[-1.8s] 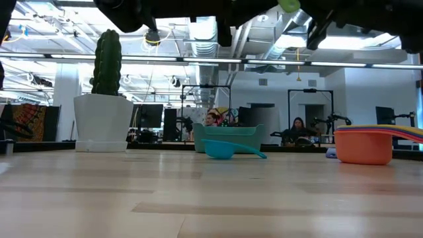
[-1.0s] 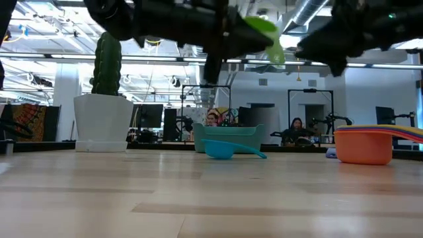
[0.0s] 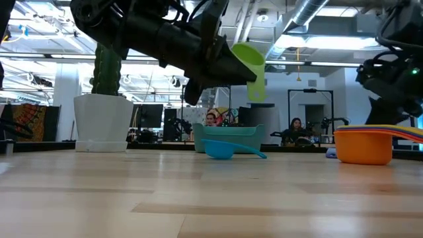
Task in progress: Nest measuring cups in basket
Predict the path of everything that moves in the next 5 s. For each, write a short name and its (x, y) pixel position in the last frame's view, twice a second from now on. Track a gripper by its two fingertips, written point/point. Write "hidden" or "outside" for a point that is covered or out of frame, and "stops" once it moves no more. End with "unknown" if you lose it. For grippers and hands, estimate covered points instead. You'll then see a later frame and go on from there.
lime green measuring cup: (250, 67) (260, 72) (271, 77) (285, 77) (303, 73) (319, 91) (319, 103) (319, 109) (324, 115) (327, 120) (328, 123)
orange stack of nested measuring cups: (371, 143) (362, 143) (352, 143) (350, 143) (333, 143) stops
robot's left gripper: (256, 79)/(256, 79) (254, 87)/(254, 87) (277, 80)/(277, 80) (292, 74)/(292, 74) (307, 69)/(307, 69) (315, 82)/(315, 82) (318, 90)/(318, 90) (320, 92)/(320, 92) (316, 101)/(319, 91) (316, 101)/(324, 76) (279, 117)/(283, 113)
robot's right gripper: (362, 135)/(362, 135) (349, 131)/(349, 131) (378, 142)/(378, 142) (383, 130)/(383, 131) (364, 114)/(364, 115) (382, 83)/(382, 84) (389, 92)/(388, 93) (385, 93)/(384, 94) (383, 93)/(383, 95) (383, 93)/(383, 95) (395, 102)/(395, 104)

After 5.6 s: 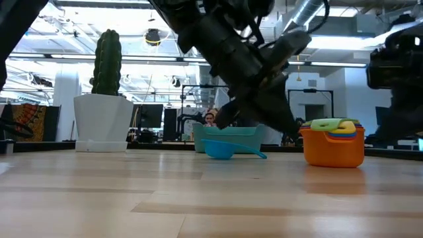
light blue measuring cup: (228, 149) (228, 149) (228, 149) (228, 149) (228, 149) (228, 149) (227, 149) (222, 149) (221, 149) (214, 138) (199, 109)
robot's left gripper: (298, 131)/(298, 131) (314, 117)/(314, 117) (335, 95)/(335, 95) (310, 74)/(310, 74) (253, 104)/(253, 104) (202, 121)/(204, 120) (208, 137)/(217, 134) (209, 151)/(210, 151) (212, 150)/(212, 150) (210, 139)/(210, 139) (192, 110)/(192, 110)
robot's right gripper: (377, 138)/(377, 138) (349, 133)/(349, 134) (347, 131)/(347, 133) (352, 133)/(352, 135) (352, 133)/(352, 135) (347, 123)/(347, 127) (357, 123)/(357, 128) (360, 119)/(359, 124) (337, 70)/(337, 71) (295, 62)/(295, 63) (287, 67)/(287, 73)

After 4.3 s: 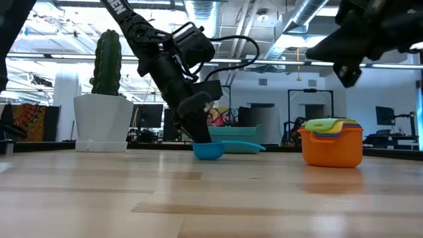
light blue measuring cup: (220, 149) (205, 121) (199, 99) (205, 91) (205, 92) (201, 98) (203, 100) (205, 100) (206, 101) (210, 100) (214, 91)
robot's left gripper: (212, 150)/(212, 150) (199, 112)/(199, 112) (199, 101)/(199, 101) (210, 88)/(210, 88) (211, 88)/(211, 88) (205, 96)/(205, 96) (210, 92)/(210, 92) (209, 92)/(209, 93) (208, 94)/(208, 95) (212, 89)/(212, 90) (202, 74)/(204, 76)
robot's right gripper: (307, 52)/(306, 55) (288, 71)/(288, 74) (282, 65)/(283, 75) (243, 73)/(245, 84) (218, 76)/(220, 87) (212, 71)/(213, 80) (212, 79)/(213, 86) (213, 80)/(214, 89) (213, 87)/(215, 95) (214, 88)/(216, 93) (214, 91)/(214, 91)

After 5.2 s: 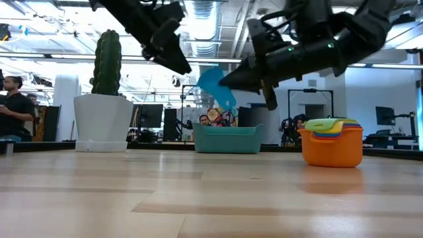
light blue measuring cup: (215, 86) (234, 51) (234, 45) (234, 40) (233, 32) (233, 30) (231, 34) (221, 54) (213, 69) stops
robot's left gripper: (187, 72)/(192, 71) (196, 58)/(199, 50) (224, 54)/(225, 47) (227, 55)/(228, 48) (236, 43)/(236, 36) (237, 40)/(237, 37) (237, 45)/(237, 45) (229, 62)/(229, 62) (211, 81)/(211, 81) stops
robot's right gripper: (220, 82)/(220, 82) (238, 49)/(238, 49) (239, 41)/(239, 41) (239, 39)/(239, 39) (238, 31)/(238, 31) (239, 28)/(239, 29) (239, 28)/(238, 34) (241, 35)/(242, 47) (230, 44)/(232, 50) (224, 40)/(226, 46) (225, 48)/(227, 50)

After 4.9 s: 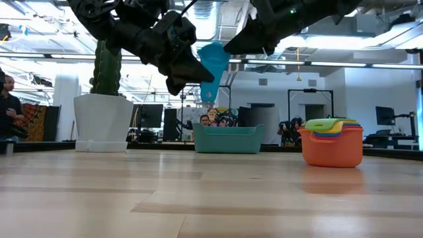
light blue measuring cup: (213, 69) (215, 67) (216, 65) (218, 65) (219, 67) (220, 72) (220, 77) (235, 68) (286, 61) (313, 78) (332, 100)
robot's left gripper: (214, 79)/(214, 79) (219, 72)/(219, 72) (220, 71)/(220, 71) (223, 73)/(223, 73) (223, 74)/(223, 74) (221, 78)/(221, 78) (219, 83)/(219, 83) (228, 70)/(228, 70) (280, 57)/(280, 57) (319, 71)/(319, 71) (331, 85)/(331, 85)
robot's right gripper: (225, 49)/(227, 52) (225, 49)/(226, 51) (224, 49)/(226, 51) (225, 50)/(226, 51) (226, 51)/(226, 52) (231, 60)/(231, 60) (237, 68)/(237, 68) (256, 24)/(259, 29) (278, 6)/(280, 14) outside/(287, 7) (290, 3)/(290, 11)

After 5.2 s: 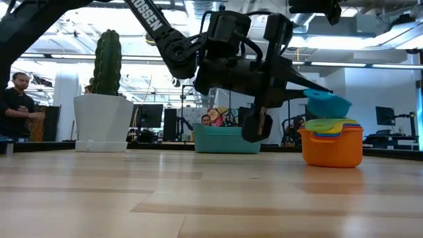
light blue measuring cup: (328, 105) (328, 111) (328, 112) (328, 116) (329, 121) (330, 123) (330, 123) (330, 123) (325, 124) stops
robot's left gripper: (329, 89)/(329, 88) (325, 95)/(328, 83) (319, 96)/(323, 76) (290, 101)/(296, 84) (282, 117)/(286, 109) (292, 115)/(293, 113) (298, 128)/(300, 127) (304, 122)/(305, 121) (303, 120)/(305, 119) (281, 112)/(282, 111) (284, 133)/(285, 132)
robot's right gripper: (290, 3)/(291, 11) (290, 4)/(291, 12) (292, 8)/(293, 16) (294, 14)/(296, 22) (365, 58)/(365, 65) (381, 115)/(383, 120) (362, 121)/(363, 124) (355, 136)/(356, 138) (340, 134)/(341, 136) (346, 134)/(347, 136) (339, 134)/(340, 136)

